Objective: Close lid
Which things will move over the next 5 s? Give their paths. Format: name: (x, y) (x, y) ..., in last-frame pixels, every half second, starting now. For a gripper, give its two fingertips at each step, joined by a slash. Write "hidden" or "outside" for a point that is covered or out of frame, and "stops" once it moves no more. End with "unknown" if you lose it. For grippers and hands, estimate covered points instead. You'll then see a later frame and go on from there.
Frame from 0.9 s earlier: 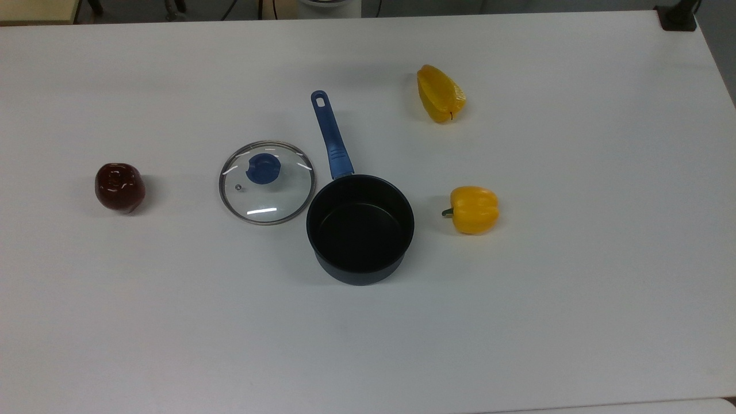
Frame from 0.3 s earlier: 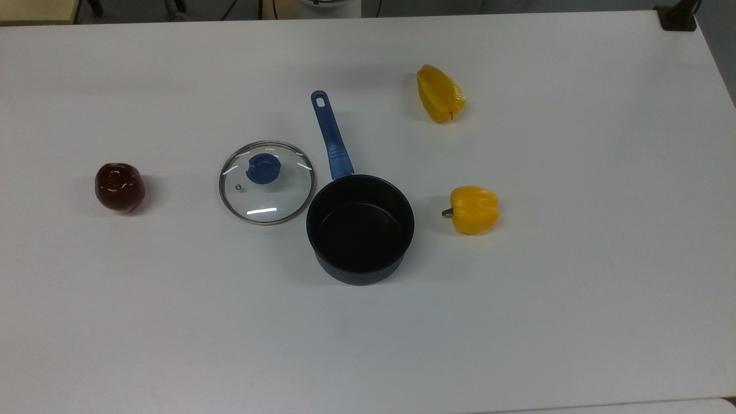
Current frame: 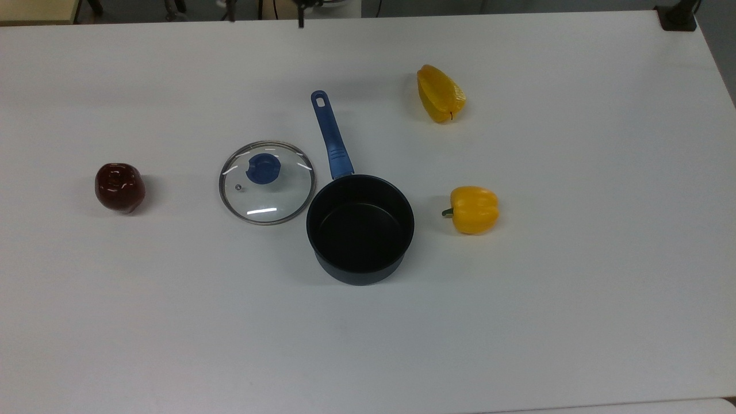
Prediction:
glass lid with blue knob: (267, 183) (267, 183) (267, 183) (267, 183) (267, 183) (267, 183) (267, 183) (267, 183) (267, 183) (265, 178) (253, 168)
gripper: (235, 19)/(298, 25) (224, 92)/(280, 93) (220, 134)/(272, 135) (226, 160)/(276, 161) (238, 162)/(285, 164) (240, 165)/(284, 166) (245, 169)/(280, 170) (238, 167)/(285, 169) (240, 168)/(284, 170) (247, 170)/(278, 171) (232, 153)/(267, 155)

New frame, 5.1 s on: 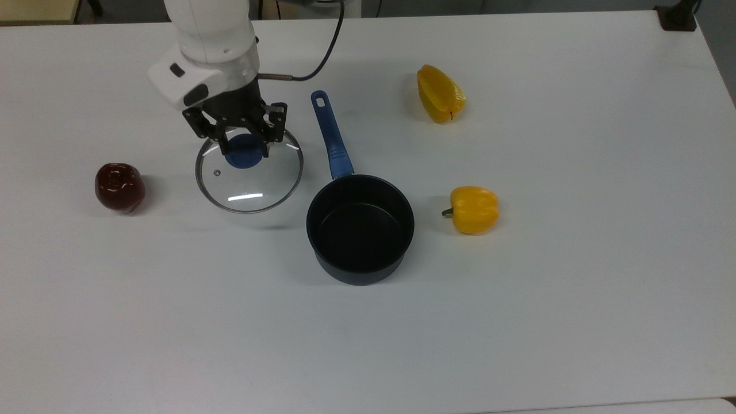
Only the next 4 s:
glass lid with blue knob: (248, 166) (310, 168) (344, 197) (356, 212) (359, 220) stops
gripper: (228, 152)/(263, 153) (290, 151)/(329, 148) (328, 183)/(364, 176) (336, 200)/(372, 192) (340, 208)/(376, 200) (342, 212)/(377, 204) (341, 210)/(378, 202) (321, 194)/(379, 186) (269, 59)/(331, 65)

